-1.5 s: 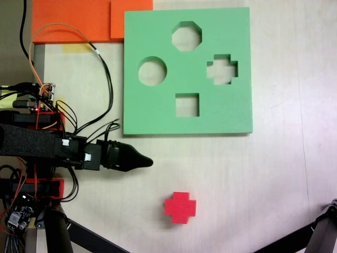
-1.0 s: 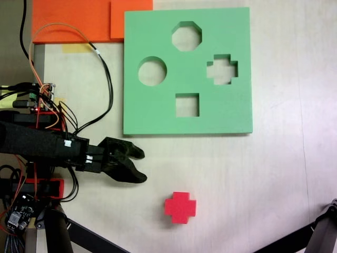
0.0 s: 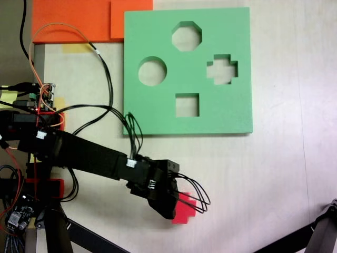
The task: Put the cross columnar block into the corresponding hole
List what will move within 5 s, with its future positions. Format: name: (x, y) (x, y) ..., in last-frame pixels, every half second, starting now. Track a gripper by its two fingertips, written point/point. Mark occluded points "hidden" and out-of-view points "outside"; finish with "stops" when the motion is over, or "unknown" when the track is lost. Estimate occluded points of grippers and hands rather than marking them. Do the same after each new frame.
red cross-shaped block: (180, 208) (180, 207) (181, 207) (181, 206) (181, 202) (174, 192) (183, 147) (204, 90) (218, 69) (221, 64) (222, 63)
black robot gripper: (172, 218)/(175, 181) (173, 221)/(178, 184) (175, 225)/(180, 188) (177, 228)/(182, 192) (177, 220)/(181, 188) (171, 207)/(175, 178) (177, 161)/(181, 132) (194, 104)/(198, 74) (207, 85)/(210, 55) (210, 81)/(213, 50) (212, 80)/(214, 49)

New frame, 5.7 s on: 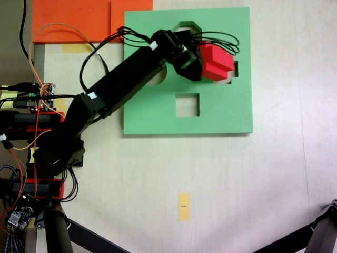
red cross-shaped block: (215, 62) (209, 64) (204, 66) (203, 68) (207, 68) (213, 66) (216, 63) (219, 64) (223, 64) stops
black robot gripper: (200, 79)/(203, 49) (196, 80)/(200, 50) (193, 82)/(197, 51) (197, 84)/(200, 52) (205, 85)/(208, 53) (213, 82)/(212, 50) (218, 79)/(215, 48) (221, 80)/(219, 49) (224, 81)/(223, 50) (222, 92)/(213, 57) (217, 105)/(199, 66)

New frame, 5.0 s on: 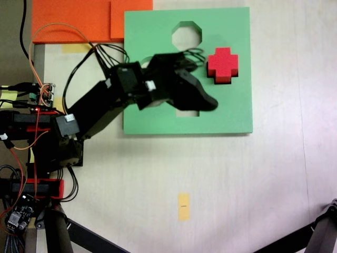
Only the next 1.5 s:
black robot gripper: (217, 105)/(199, 66) (186, 167)/(175, 147) (155, 157)/(152, 158) (154, 158)/(152, 158)

